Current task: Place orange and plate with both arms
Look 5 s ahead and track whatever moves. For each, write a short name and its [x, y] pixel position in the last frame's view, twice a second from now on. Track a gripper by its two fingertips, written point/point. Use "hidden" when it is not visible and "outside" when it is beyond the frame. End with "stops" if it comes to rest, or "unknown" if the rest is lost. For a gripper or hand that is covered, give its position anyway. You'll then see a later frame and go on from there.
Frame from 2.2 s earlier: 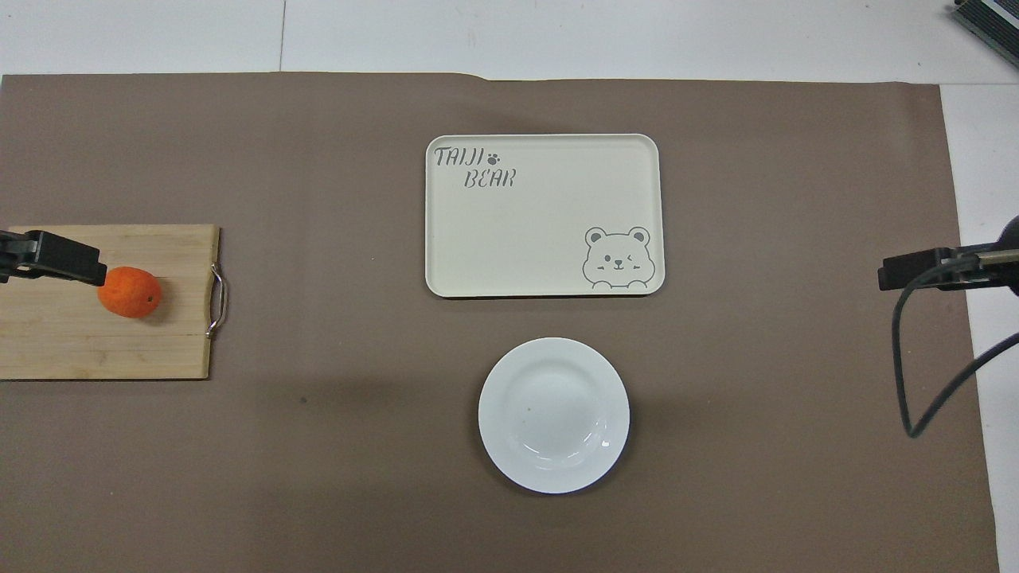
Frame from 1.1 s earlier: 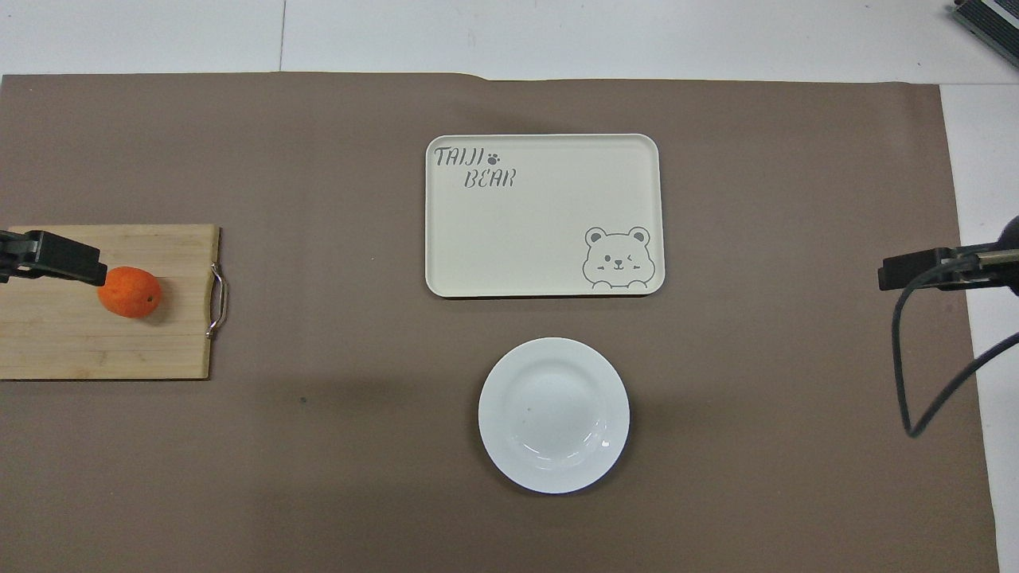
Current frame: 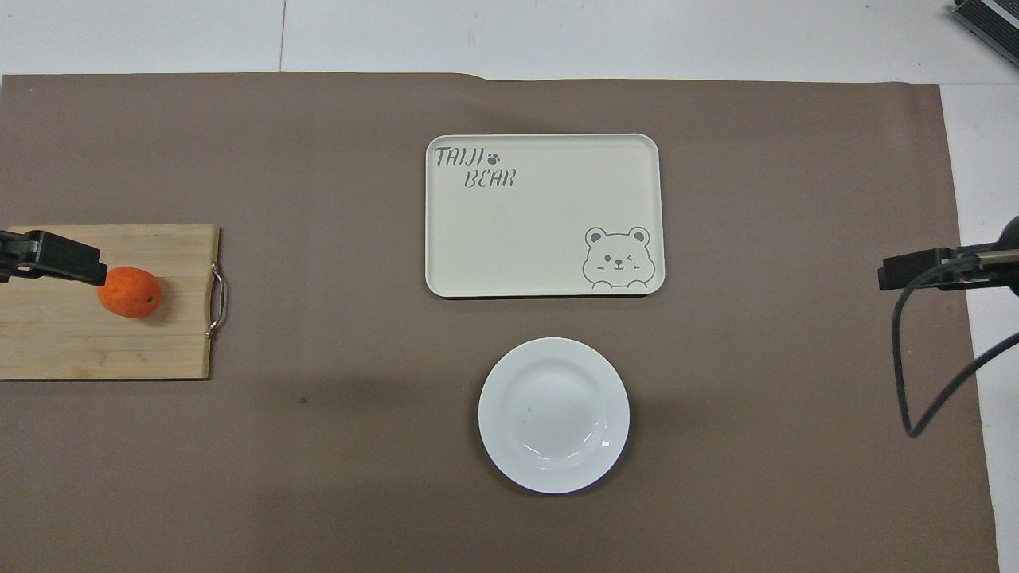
orange: [129, 291] [129, 291] [129, 291] [129, 291] [129, 291] [129, 291] [123, 283] [113, 270] [82, 263] [82, 265] [163, 281]
robot's left gripper: [95, 274]/[3, 272] [81, 267]/outside [61, 259]/outside [102, 262]/[31, 254] [127, 279]/[66, 268] [146, 287]/[88, 279] [153, 291]/[107, 286] [141, 270]/[93, 268] [111, 265]/[55, 260] [115, 264]/[51, 257] [196, 276]/[129, 273]

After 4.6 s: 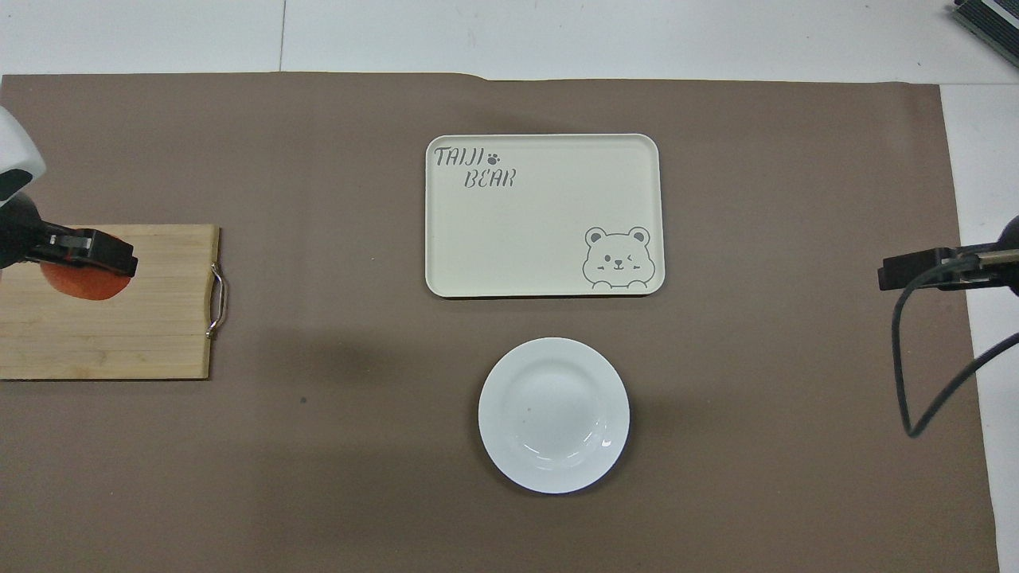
orange: [86, 266] [196, 288] [325, 320] [404, 341] hidden hidden hidden [549, 419] stops
robot's left gripper: [125, 266]/[60, 259] [232, 284]/[166, 283] [355, 310]/[292, 312] [472, 348]/[417, 355] [545, 383]/[497, 391] [574, 406]/[520, 415] [527, 344]/[465, 359] [407, 269]/[341, 278] [260, 264]/[189, 263] [158, 273]/[74, 265] [121, 272]/[33, 266]
robot's right gripper: [979, 276]/[887, 279] [979, 276]/[887, 279] [979, 276]/[887, 279] [979, 276]/[887, 279] [979, 276]/[887, 279] [979, 276]/[887, 279] [979, 276]/[887, 279] [976, 274]/[884, 278] [876, 291]/[802, 293] [733, 325]/[682, 324] [661, 357]/[620, 362]

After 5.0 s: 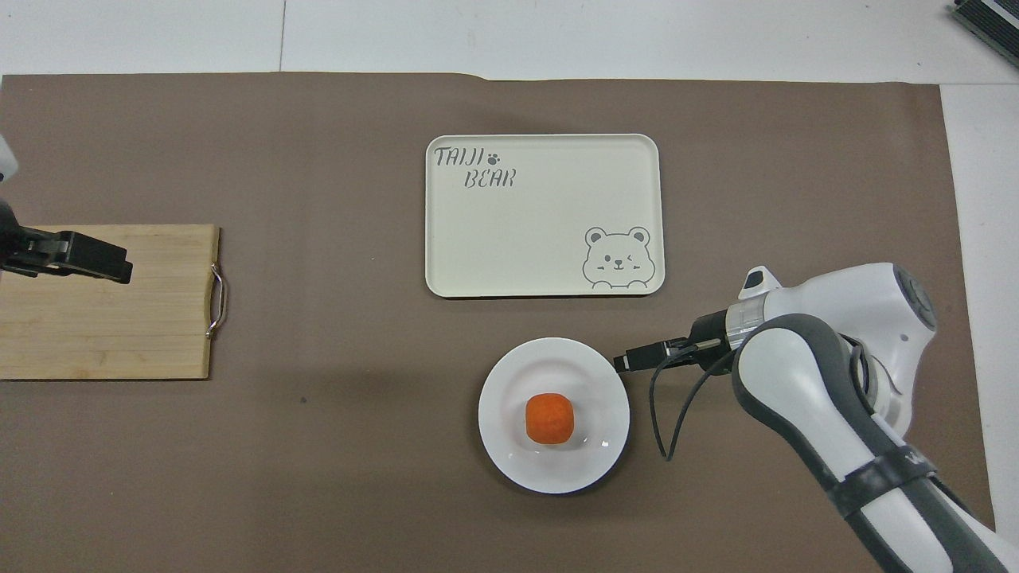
orange: [549, 419] [549, 419] [549, 419] [549, 417] [540, 411] [527, 394] [517, 326] [507, 254] [500, 201] [501, 201] [507, 210]
white plate: [554, 415] [554, 415] [554, 415] [553, 415] [547, 409] [539, 387] [532, 319] [525, 250] [521, 202] [523, 199] [528, 210]
robot's right gripper: [660, 358]/[619, 363] [632, 379]/[597, 385] [627, 396]/[593, 401] [611, 402]/[599, 403] [601, 399]/[598, 399] [594, 375]/[591, 376] [586, 325]/[583, 325] [583, 253]/[581, 252] [577, 208]/[574, 206] [575, 208]/[573, 206] [581, 218]/[579, 217]

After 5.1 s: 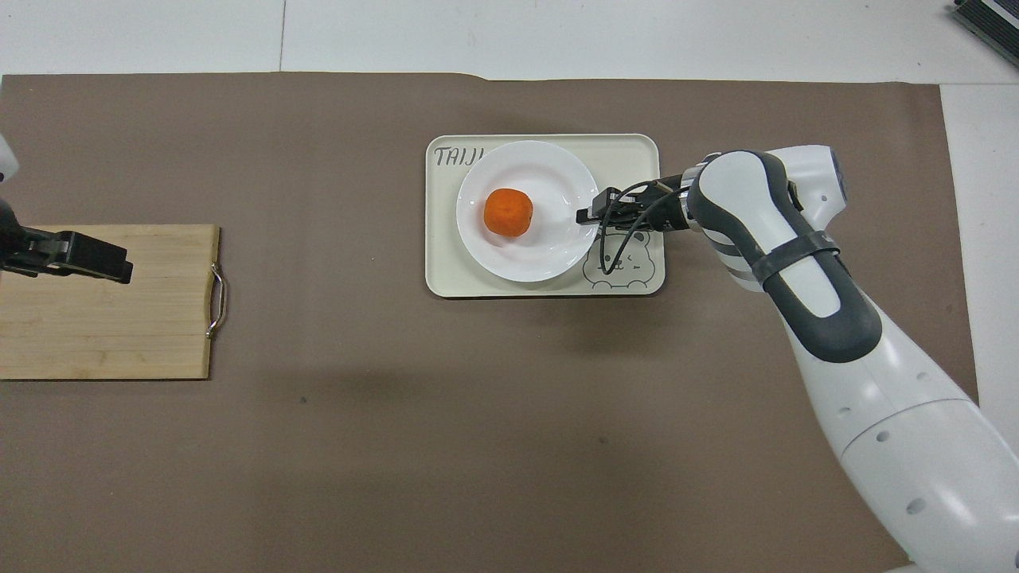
robot's right gripper: [585, 220]/[579, 217] [623, 213]/[589, 200] [713, 177]/[657, 177] [812, 171]/[742, 175] [905, 197]/[824, 197] [974, 228]/[887, 221] [962, 265]/[875, 260] [949, 280]/[863, 275] [965, 287]/[876, 283] [983, 299]/[891, 296] [986, 297]/[894, 298]

